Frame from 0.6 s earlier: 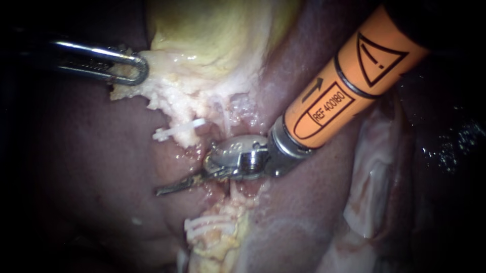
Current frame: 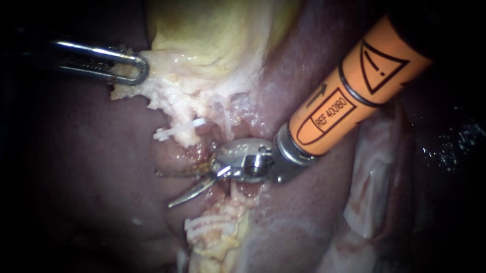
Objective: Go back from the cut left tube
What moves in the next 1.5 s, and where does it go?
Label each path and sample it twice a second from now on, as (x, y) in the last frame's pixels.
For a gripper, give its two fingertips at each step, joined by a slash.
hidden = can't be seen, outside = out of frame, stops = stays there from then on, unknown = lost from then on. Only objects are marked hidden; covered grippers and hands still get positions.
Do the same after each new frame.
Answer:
yellow gallbladder with clipped duct: (210, 52) (209, 50) (214, 51) (222, 54)
left gripper (forceps): (147, 69)/(144, 74) (145, 66)/(142, 71) (154, 71)/(151, 76) (173, 83)/(169, 88)
right gripper (scissors): (155, 173)/(169, 206) (244, 154)/(248, 197) (288, 133)/(289, 177) (293, 130)/(293, 174)

